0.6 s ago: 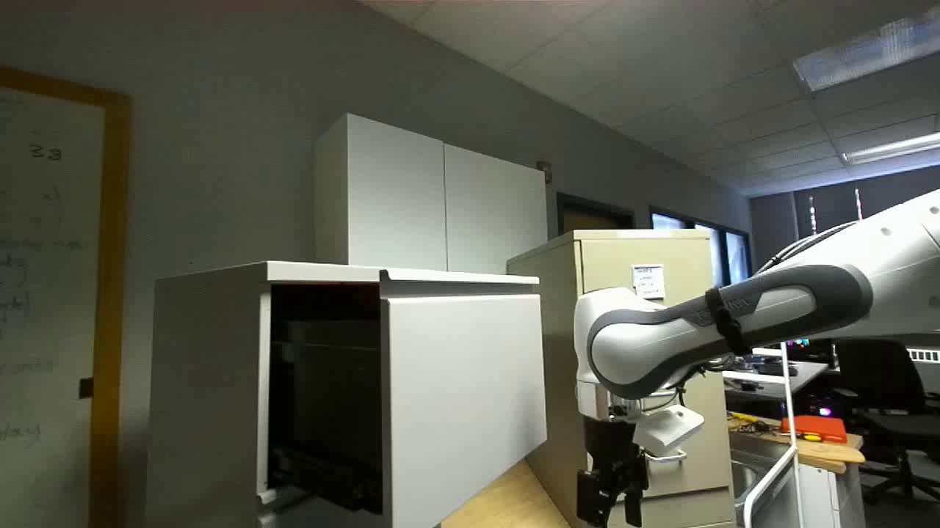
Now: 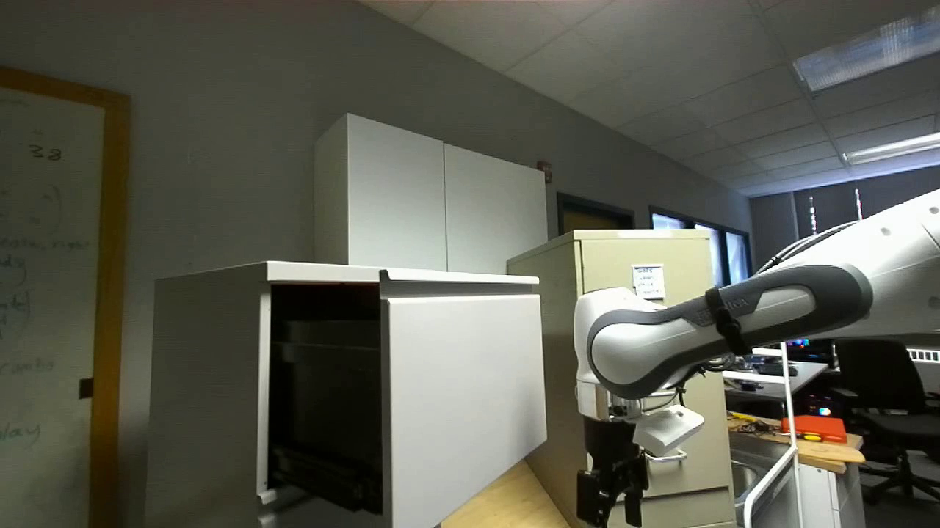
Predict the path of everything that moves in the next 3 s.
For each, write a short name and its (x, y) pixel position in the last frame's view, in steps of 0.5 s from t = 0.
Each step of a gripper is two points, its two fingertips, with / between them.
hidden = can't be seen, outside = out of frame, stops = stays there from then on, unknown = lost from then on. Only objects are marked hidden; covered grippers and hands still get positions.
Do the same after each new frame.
white cabinet drawer: (407, 395) (407, 395) (407, 395) (407, 395) (400, 395) (389, 395) (352, 392)
gripper: (633, 525)/outside (633, 525)/outside (622, 506)/outside (579, 455)/(552, 475) (510, 415)/(500, 422) (461, 401)/(460, 401) (395, 395)/(393, 396)

